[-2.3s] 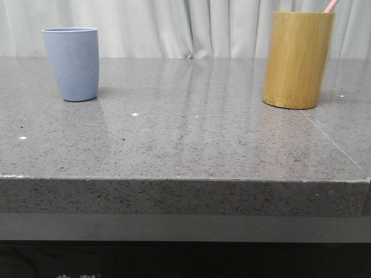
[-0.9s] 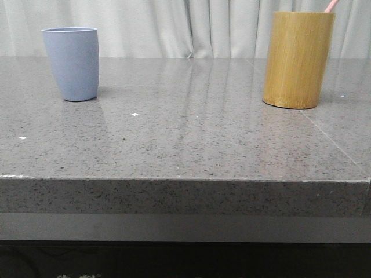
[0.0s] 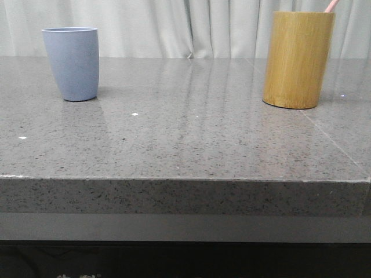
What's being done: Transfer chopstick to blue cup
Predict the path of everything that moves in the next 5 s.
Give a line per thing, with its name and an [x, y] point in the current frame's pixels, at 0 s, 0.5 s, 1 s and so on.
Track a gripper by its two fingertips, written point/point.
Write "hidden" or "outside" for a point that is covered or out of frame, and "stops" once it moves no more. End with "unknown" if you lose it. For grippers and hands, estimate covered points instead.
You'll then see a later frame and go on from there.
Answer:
blue cup: [73, 64] [73, 64] [73, 64] [73, 64] [73, 64] [74, 63] [112, 51] [198, 37] [204, 56] [202, 66] [202, 68]
black gripper: outside outside outside outside [32, 36]/[62, 36] [44, 48]/[59, 47] [85, 33]/[93, 31] [170, 19]/[178, 17] [178, 37]/[186, 36] [177, 46]/[186, 45] [176, 32]/[194, 32]

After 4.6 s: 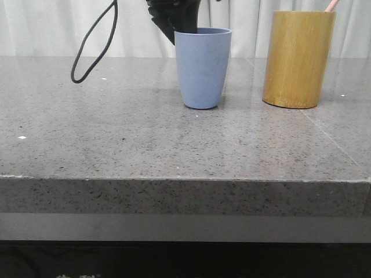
pink chopstick: [311, 41] [311, 41] [311, 41] [311, 41] [311, 41] [311, 41] [312, 41] [314, 26] [297, 10] [237, 1] [203, 12]
black gripper: [177, 47]/[186, 47] [176, 28]/[197, 28] outside outside outside outside outside outside outside outside outside

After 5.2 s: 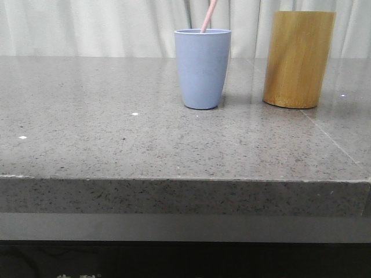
pink chopstick: [207, 19] [217, 39] stops

